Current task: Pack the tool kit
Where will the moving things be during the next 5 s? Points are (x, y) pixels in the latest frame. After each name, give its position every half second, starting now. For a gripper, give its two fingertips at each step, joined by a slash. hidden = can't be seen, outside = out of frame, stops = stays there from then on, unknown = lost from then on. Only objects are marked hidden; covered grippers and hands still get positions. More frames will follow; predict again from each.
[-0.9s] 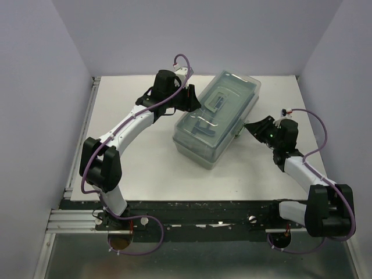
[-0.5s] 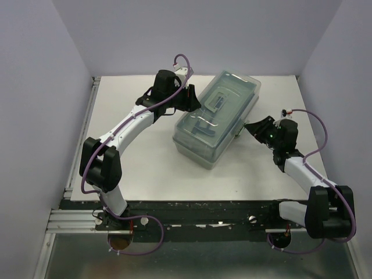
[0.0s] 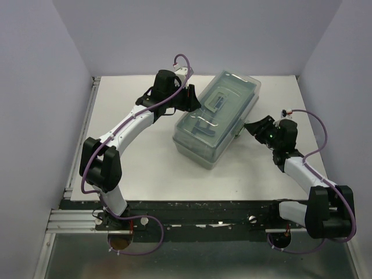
robot's right gripper: (246, 125)/(250, 129) (246, 124)/(251, 129) (247, 125)/(250, 128) (246, 128)/(248, 130) (248, 130)/(249, 131) (249, 129)/(250, 130) (249, 128)/(250, 129) (248, 125)/(250, 126) (244, 118)/(247, 121) (245, 117)/(249, 123) (253, 119)/(260, 126)

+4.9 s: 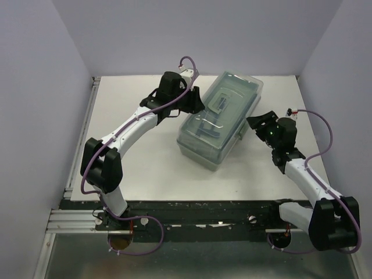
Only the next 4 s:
robot's left gripper: (198, 106)/(205, 108) (200, 107)/(207, 110) (200, 107)/(207, 110) (200, 107)/(206, 110) (199, 107)/(206, 110) (189, 109)/(204, 115) (145, 98)/(163, 99) (119, 111)/(138, 109) (113, 109)/(133, 107)
robot's right gripper: (250, 118)/(256, 125) (258, 131)/(265, 138) (248, 136)/(254, 141) (243, 136)/(250, 141) (242, 134)/(249, 138) (251, 129)/(260, 134) (270, 119)/(282, 124) (282, 116)/(297, 120) (283, 118)/(298, 121)

